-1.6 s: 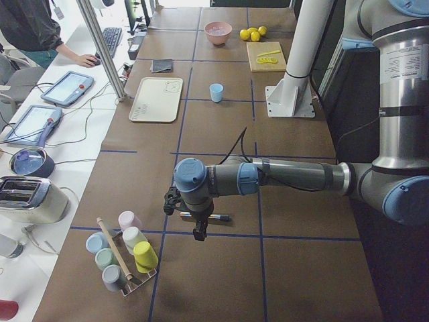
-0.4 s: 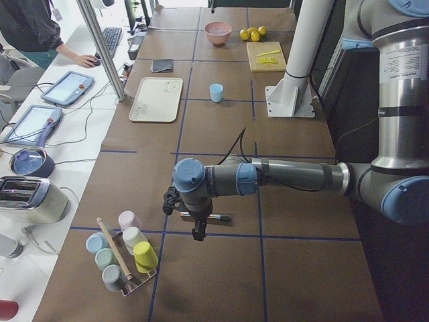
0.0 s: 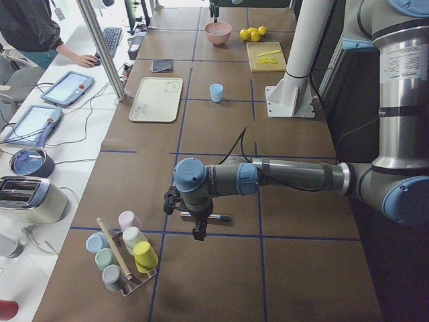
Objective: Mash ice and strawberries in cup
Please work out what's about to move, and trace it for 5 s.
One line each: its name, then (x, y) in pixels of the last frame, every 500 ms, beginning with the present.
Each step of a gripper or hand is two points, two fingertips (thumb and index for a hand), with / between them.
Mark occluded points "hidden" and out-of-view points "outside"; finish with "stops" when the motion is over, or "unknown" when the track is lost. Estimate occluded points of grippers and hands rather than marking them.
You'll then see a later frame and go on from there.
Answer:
hand on the left: (93, 56)/(100, 62) (96, 48)/(102, 52) (98, 39)/(104, 42) (105, 32)/(111, 35) (86, 39)/(90, 44) (46, 56)/(45, 64) outside outside outside outside outside
robot's right gripper: (214, 21)/(211, 17) (218, 28)/(214, 23) (221, 31)/(218, 26) (223, 32)/(219, 27) (221, 33)/(218, 28) (221, 34)/(218, 29) (219, 35)/(217, 31) (219, 34)/(218, 32) (216, 30)/(215, 28) (209, 27)/(208, 25) (206, 38)/(204, 36)

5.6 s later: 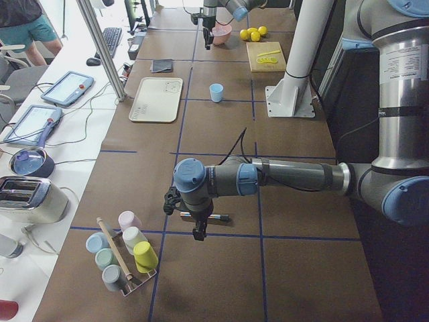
robot's right gripper: (208, 50)/(206, 48) (211, 55)/(209, 53) (217, 69)/(216, 66) (218, 86)/(217, 83) (217, 88)/(216, 85) (218, 89)/(216, 83) (215, 83)/(213, 74) (206, 64)/(203, 55) (203, 50)/(199, 42) (205, 37)/(201, 32) (212, 28)/(208, 22)

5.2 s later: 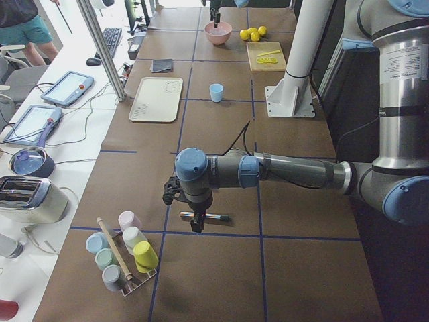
robot's right gripper: (214, 27)/(211, 21) (219, 28)/(215, 22) (219, 29)/(216, 23) (220, 29)/(217, 24) (221, 31)/(219, 27) (221, 30)/(220, 28) (213, 27)/(212, 25) (206, 43)/(205, 42) (209, 65)/(209, 63) (213, 80)/(213, 78) (214, 83)/(214, 79)

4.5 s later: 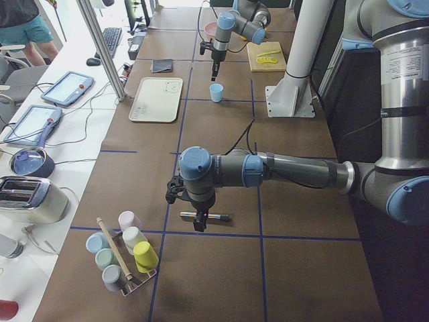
hand on the left: outside outside outside outside outside (21, 32)/(23, 36) (17, 32)/(18, 36) (10, 31)/(11, 35) (5, 31)/(6, 34) (22, 29)/(23, 33) (41, 30)/(41, 34)
hand on the right: outside outside outside (62, 3)/(62, 8) (65, 5)/(65, 9) (70, 8)/(70, 11) (66, 9)/(67, 13) (57, 9)/(59, 13) (51, 7)/(53, 11) (64, 5)/(65, 8) (74, 3)/(76, 7)
robot's right gripper: (212, 80)/(213, 77) (214, 83)/(214, 80) (214, 82)/(214, 74) (204, 57)/(203, 49) (206, 31)/(203, 24) (214, 23)/(210, 17) (217, 28)/(213, 22) (216, 29)/(213, 24) (215, 30)/(212, 26) stops

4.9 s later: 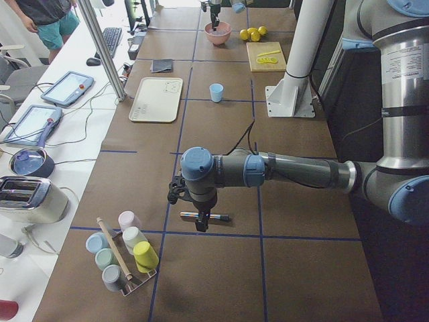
hand on the left: (36, 28)/(37, 32) (57, 37)/(57, 42) (77, 46)/(76, 51) (91, 53)/(92, 59) (93, 56)/(100, 62) stops
robot's left gripper: (205, 228)/(211, 204) (206, 228)/(212, 204) (206, 228)/(212, 204) (206, 227)/(212, 204) (206, 228)/(212, 204) (206, 228)/(212, 204) (206, 228)/(212, 204) (206, 227)/(212, 204) (203, 225)/(210, 202) (195, 220)/(203, 198) (189, 214)/(199, 193)
robot's right gripper: (214, 31)/(213, 29) (212, 28)/(210, 27) (205, 39)/(204, 37) (208, 62)/(207, 60) (212, 83)/(212, 80) (213, 87)/(213, 84) (216, 90)/(216, 83) (209, 83)/(209, 73) (194, 57)/(193, 49) (199, 31)/(196, 24) (214, 14)/(209, 9)

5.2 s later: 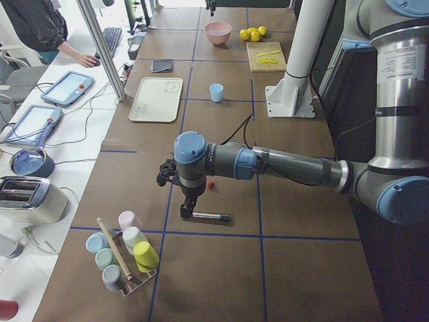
red strawberry: (210, 185) (210, 185) (210, 185) (210, 185) (210, 185) (210, 185) (210, 185) (209, 175) (204, 147) (200, 121) (208, 102)
robot's left gripper: (186, 212)/(196, 191) (182, 209)/(193, 188) (187, 191)/(195, 172) (201, 189)/(206, 172) (208, 194)/(212, 177) (210, 192)/(212, 176) (211, 189)/(212, 180) (209, 182)/(210, 176) (201, 151)/(202, 146) (204, 106)/(204, 101) (216, 84)/(215, 81)
robot's right gripper: (218, 11)/(215, 5) (224, 1)/outside stops

